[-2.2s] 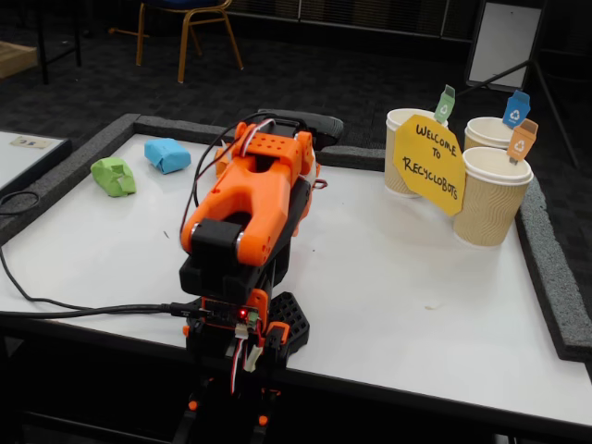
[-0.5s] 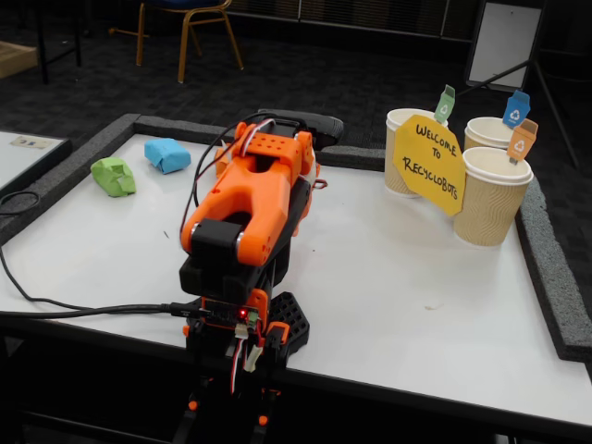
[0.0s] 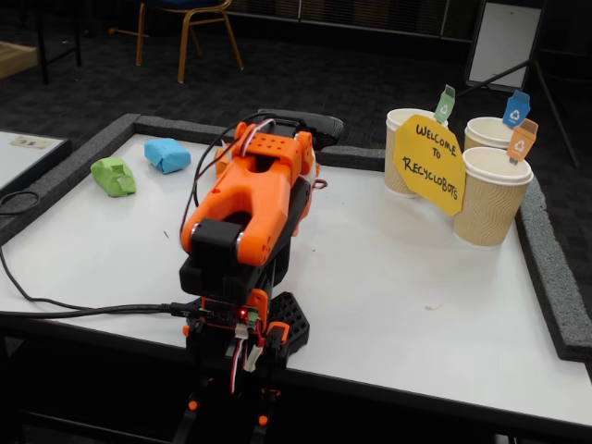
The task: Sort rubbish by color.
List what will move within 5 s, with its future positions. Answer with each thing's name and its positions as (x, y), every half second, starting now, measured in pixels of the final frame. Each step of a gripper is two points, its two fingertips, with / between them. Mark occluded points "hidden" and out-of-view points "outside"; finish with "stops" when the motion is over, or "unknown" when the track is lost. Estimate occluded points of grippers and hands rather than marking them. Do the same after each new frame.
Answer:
orange robot gripper: (283, 231)/(288, 228) (283, 231)/(288, 228) (283, 231)/(288, 228) (283, 231)/(287, 228) (283, 230)/(287, 226) (287, 207)/(291, 201) (296, 142)/(300, 135) (285, 101)/(288, 94) (255, 80)/(257, 72) (238, 78)/(239, 71) (225, 80)/(226, 73)

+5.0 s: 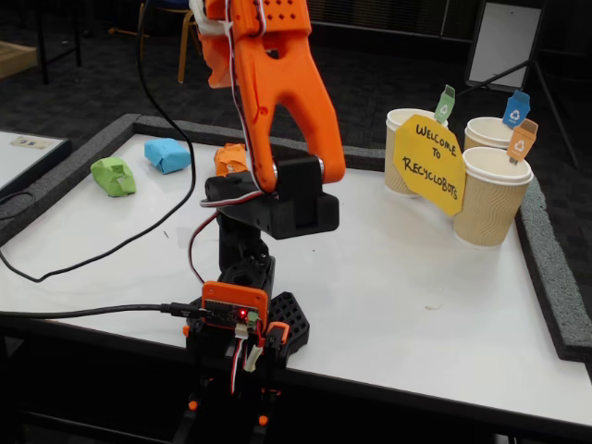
orange crumpled paper: (234, 161) (234, 161) (234, 161) (234, 161) (234, 161) (234, 161) (234, 161) (236, 160) (238, 145) (240, 125) hidden
orange robot gripper: (225, 80)/(226, 73) (236, 88)/(237, 77) (243, 126)/(245, 103) (244, 160)/(247, 130) (241, 167)/(245, 137) (240, 170)/(243, 144) (239, 171)/(242, 152) (239, 166)/(242, 153) (241, 150)/(243, 138) (242, 132)/(244, 119) (243, 107)/(244, 93)

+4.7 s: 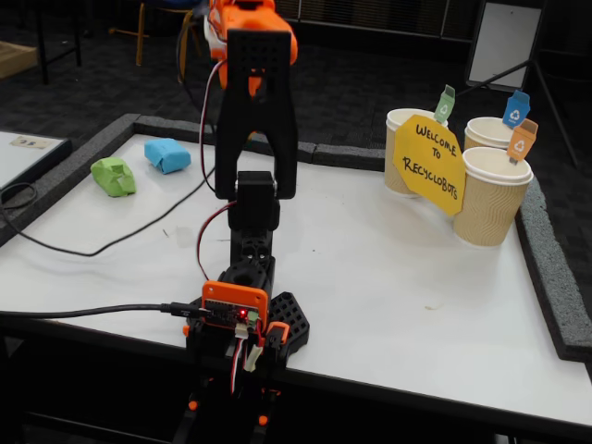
orange crumpled paper: (240, 117) hidden (231, 68) (225, 65) (223, 67) hidden hidden (308, 72) (360, 81) (378, 80) (382, 58)
orange robot gripper: (242, 124)/(244, 111) (243, 95)/(244, 81) (234, 75)/(235, 60) (228, 71)/(229, 56) (227, 73)/(228, 58) (241, 73)/(243, 58) (256, 72)/(258, 57) (306, 78)/(309, 62) (354, 88)/(358, 70) (370, 87)/(375, 68) (373, 66)/(377, 47)

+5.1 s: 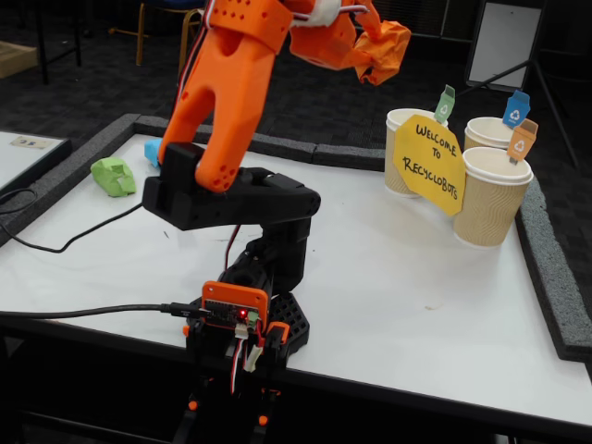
orange crumpled paper: (382, 53) (384, 55) (396, 55) (431, 82) (468, 112) (494, 118) (506, 122) (501, 152) (500, 160) stops
orange robot gripper: (373, 61)/(377, 42) (374, 63)/(379, 44) (385, 63)/(390, 43) (421, 88)/(428, 69) (459, 117)/(467, 100) (485, 122)/(494, 106) (497, 125)/(507, 109) (498, 128)/(523, 94) (495, 129)/(507, 112) (476, 103)/(482, 91) (431, 68)/(437, 52)

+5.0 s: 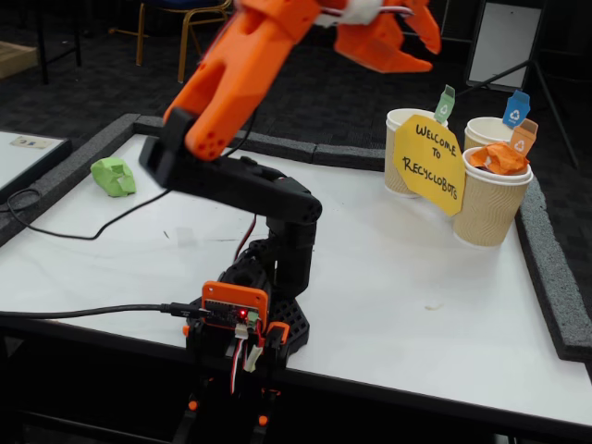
orange robot gripper: (431, 68)/(437, 52) (397, 70)/(401, 55) (387, 64)/(391, 49) (352, 49)/(354, 33) (310, 50)/(312, 34) (277, 58)/(278, 43) (244, 66)/(245, 51) (221, 70)/(221, 57) (213, 71)/(213, 57) (201, 83)/(202, 69) (190, 106)/(191, 90)

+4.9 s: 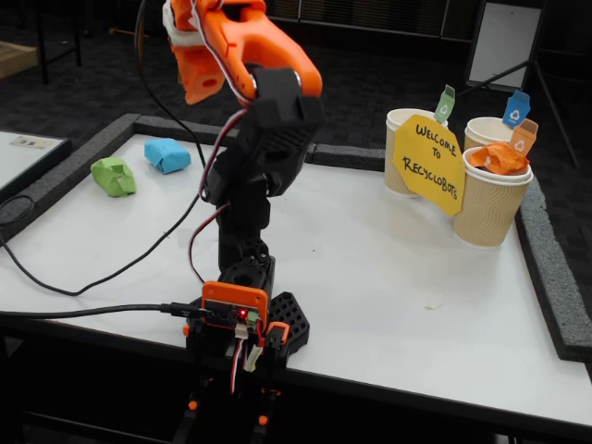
blue crumpled paper: (167, 155) (167, 155) (167, 155) (167, 155) (167, 155) (167, 155) (165, 155) (163, 152) (161, 148) (161, 145) (162, 142)
orange robot gripper: (191, 102)/(192, 87) (184, 125)/(186, 103) (179, 134)/(181, 106) (175, 132)/(178, 104) (172, 131)/(175, 103) (171, 138)/(174, 108) (172, 155)/(175, 123) (172, 165)/(174, 136) (172, 166)/(172, 143) (174, 163)/(172, 144) (178, 162)/(174, 142)

